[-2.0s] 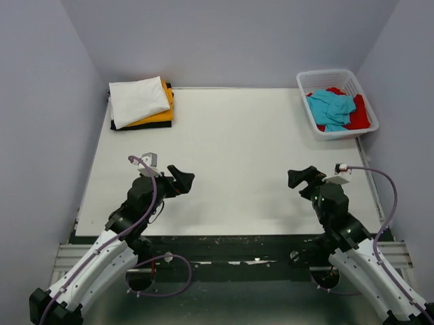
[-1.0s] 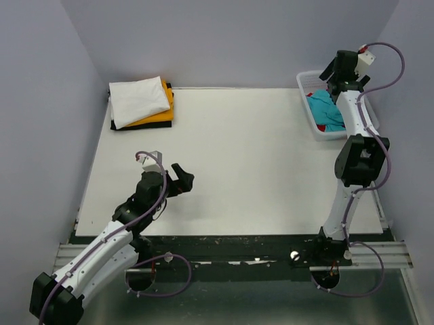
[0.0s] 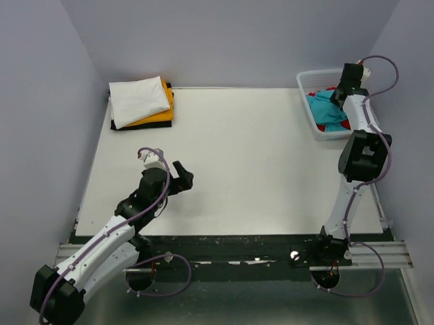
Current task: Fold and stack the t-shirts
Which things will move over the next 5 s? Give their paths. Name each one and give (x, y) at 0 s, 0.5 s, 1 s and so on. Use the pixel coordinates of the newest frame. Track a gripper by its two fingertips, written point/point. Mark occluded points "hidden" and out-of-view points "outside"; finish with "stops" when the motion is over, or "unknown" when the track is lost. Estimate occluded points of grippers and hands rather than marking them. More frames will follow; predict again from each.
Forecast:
teal t-shirt: (330, 110) (275, 93) (226, 100) (231, 168) (233, 166) (233, 166) (233, 166) (235, 165) (232, 164) (222, 153) (217, 118)
robot's left gripper: (170, 179)/(191, 174) (172, 177)/(193, 173) (164, 182)/(183, 174) (160, 198)/(178, 187) (169, 207)/(188, 197) (187, 193)/(191, 192) (190, 191)/(190, 191) (188, 191)/(188, 191) (183, 181)/(184, 180) (153, 128)/(153, 128) (121, 82)/(121, 81)
robot's right gripper: (335, 101)/(337, 102) (313, 34)/(315, 35) (247, 62)/(248, 61) (271, 142)/(290, 151) (285, 153)/(306, 163) (277, 163)/(297, 172) (248, 199)/(267, 198) (244, 200)/(258, 199) (259, 188)/(259, 188) (293, 126)/(294, 127) (300, 89)/(300, 89)

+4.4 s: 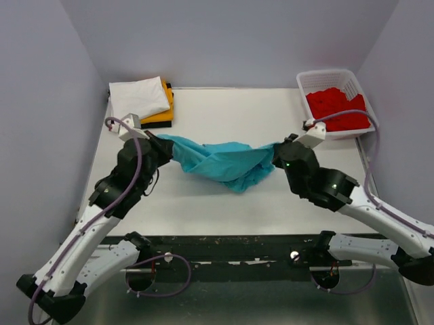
teal t-shirt: (224, 162) (219, 128) (214, 93) (209, 85) (221, 130) (232, 169) (232, 169) (247, 169) (250, 170) (250, 171) (252, 168)
robot's left gripper: (170, 141)/(170, 141) (112, 98)/(112, 98) (139, 41)/(139, 40) (143, 86)/(144, 86) (168, 208)/(190, 201) (177, 196)/(198, 189) (193, 184)/(214, 178) (200, 172)/(221, 167) (174, 187)/(194, 177) (199, 213)/(221, 216) (208, 224)/(220, 226)
robot's right gripper: (277, 145)/(277, 145) (312, 98)/(313, 98) (301, 60)/(302, 60) (314, 87)/(314, 88) (299, 168)/(319, 177) (279, 165)/(300, 172) (269, 167)/(288, 175) (302, 164)/(317, 180) (300, 165)/(316, 181) (300, 159)/(316, 174) (298, 166)/(315, 181)

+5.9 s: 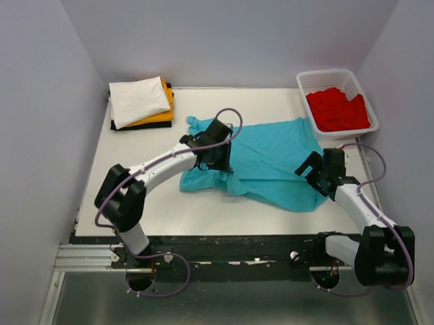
teal t-shirt: (260, 161) (260, 161) (260, 161) (260, 161) (260, 161) (260, 161) (260, 161) (255, 166) (251, 170) (251, 170) (250, 165)
robot's left gripper: (224, 169)/(228, 170) (208, 159)/(229, 160) (231, 171)/(250, 164) (230, 153)/(247, 165) (226, 165)/(238, 174) (232, 170)/(235, 173) (232, 170)/(233, 170) (221, 216)/(221, 216) (213, 228)/(233, 243) (208, 164)/(229, 162) (204, 160)/(224, 155)
robot's right gripper: (297, 171)/(314, 185) (298, 172)/(315, 186) (298, 172)/(316, 185) (299, 172)/(317, 185) (299, 172)/(317, 185) (299, 172)/(317, 186) (298, 172)/(316, 186) (297, 169)/(315, 183) (295, 171)/(313, 184) (292, 170)/(309, 182) (290, 164)/(306, 177)

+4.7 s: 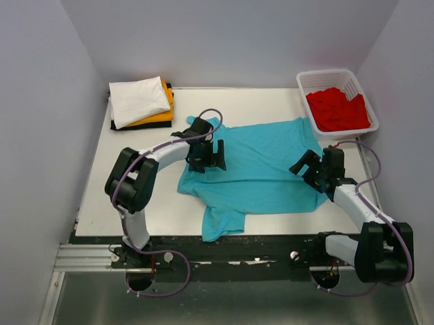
teal t-shirt: (251, 170) (250, 162) (250, 158) (250, 158) (250, 158) (246, 168) (244, 172) (244, 172) (248, 164) stops
robot's left gripper: (205, 171)/(226, 168) (203, 151)/(222, 146) (202, 133)/(221, 127) (208, 184)/(227, 181) (212, 197)/(232, 194) (198, 225)/(219, 221) (192, 193)/(213, 189) (184, 193)/(206, 187) (200, 161)/(220, 157) (183, 178)/(204, 172) (179, 202)/(188, 198)
robot's right gripper: (291, 169)/(308, 181) (290, 160)/(306, 173) (288, 153)/(307, 164) (284, 157)/(303, 166) (284, 160)/(302, 169) (284, 161)/(302, 171) (281, 163)/(299, 172) (280, 165)/(298, 174) (279, 161)/(298, 171) (255, 151)/(274, 156) (241, 158)/(260, 162)

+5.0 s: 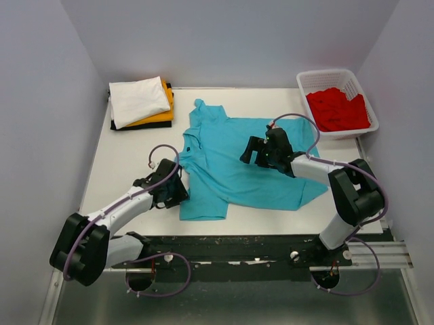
robot's left gripper: (180, 202)/(188, 198) (194, 201)/(194, 201) (178, 206)/(178, 206) (168, 219)/(191, 208) (183, 185)/(204, 177) (184, 175)/(203, 166) (187, 174)/(205, 164) (184, 171)/(203, 162) (186, 155)/(205, 149) (185, 153)/(205, 147) (200, 184)/(221, 181)
robot's right gripper: (241, 158)/(260, 162) (242, 158)/(260, 162) (245, 155)/(264, 161) (245, 154)/(265, 160) (234, 171)/(253, 170) (208, 214)/(222, 205) (201, 217)/(215, 206) (215, 228)/(229, 218) (216, 229)/(231, 219) (216, 214)/(233, 203) (264, 167)/(286, 174)

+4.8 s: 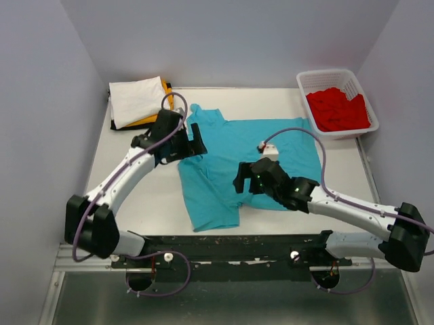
robot's left gripper: (185, 157)/(206, 151) (199, 200)/(219, 195) (195, 199)/(215, 193) (187, 200)/(209, 196) (178, 237)/(199, 234) (193, 239)/(193, 239) (190, 232)/(194, 231) (196, 228)/(197, 228) stops
robot's right gripper: (235, 181)/(258, 180) (276, 178)/(297, 187) (308, 181)/(324, 199) (310, 182)/(326, 196) (308, 186)/(322, 195) (306, 185)/(317, 192) (304, 184)/(315, 190) (305, 186)/(314, 192) (308, 185)/(317, 191) (309, 188)/(315, 192) (318, 188)/(318, 189)

